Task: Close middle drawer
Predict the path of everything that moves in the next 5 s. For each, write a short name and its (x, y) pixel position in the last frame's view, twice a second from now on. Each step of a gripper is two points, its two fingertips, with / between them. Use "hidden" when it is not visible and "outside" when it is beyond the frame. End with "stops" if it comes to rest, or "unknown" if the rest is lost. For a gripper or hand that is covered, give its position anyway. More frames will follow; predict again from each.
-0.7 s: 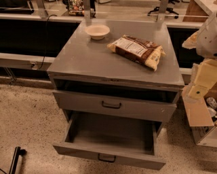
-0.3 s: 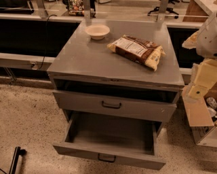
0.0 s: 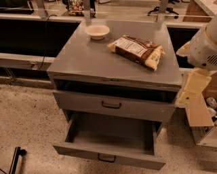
robot gripper: (177, 53)/(178, 105) (153, 82)/(153, 135) (142, 96)/(143, 149) (137, 108)/(138, 159) (137, 124)/(140, 170) (140, 133)/(143, 173) (137, 140)/(140, 173) (134, 152)/(136, 173) (133, 161)/(134, 170) (133, 165)/(133, 167) (133, 166)/(133, 168)

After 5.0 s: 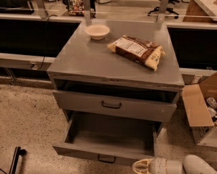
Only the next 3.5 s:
gray drawer with black handle: (110, 141) (110, 141) (110, 137) (112, 132) (113, 127) (113, 123) (113, 122) (113, 121)
robot gripper: (133, 166)/(133, 168) (131, 169)/(131, 171) (129, 165)/(129, 168) (127, 158)/(127, 161) (125, 152)/(125, 154) (125, 141)/(125, 143) (125, 137)/(125, 140) (126, 137)/(126, 139)

